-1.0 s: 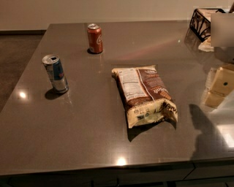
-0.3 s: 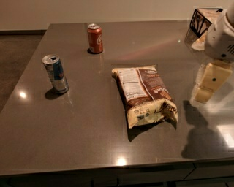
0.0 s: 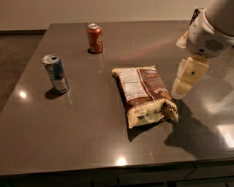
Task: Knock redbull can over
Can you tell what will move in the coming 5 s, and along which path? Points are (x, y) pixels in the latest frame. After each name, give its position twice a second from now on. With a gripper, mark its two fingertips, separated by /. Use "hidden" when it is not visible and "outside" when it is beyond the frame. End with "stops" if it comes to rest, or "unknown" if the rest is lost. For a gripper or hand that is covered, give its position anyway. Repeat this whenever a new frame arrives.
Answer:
robot gripper with beige fingers: (175, 97)/(179, 76) (147, 92)/(153, 72) (123, 90)/(130, 70) (106, 89)/(113, 69) (88, 87)/(97, 68) (73, 85)/(83, 67) (64, 84)/(74, 66) (57, 83)/(68, 65) (51, 84)/(62, 65) (47, 82)/(55, 65) (44, 73)/(48, 65)

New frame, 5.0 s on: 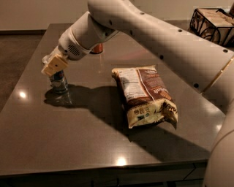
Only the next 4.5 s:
blue and silver Red Bull can: (56, 74) (58, 68) (64, 64) (72, 62) (80, 60) (83, 66) (82, 71) (81, 76) (79, 81) (71, 87)
robot gripper with beige fingers: (44, 73)/(48, 65) (46, 66)/(50, 59) (53, 64)/(56, 56) (62, 64)/(65, 56) (71, 64)/(73, 56) (73, 72)/(75, 63) (73, 79)/(75, 69) (74, 86)/(75, 75) (74, 91)/(75, 80) (81, 103)/(80, 79)

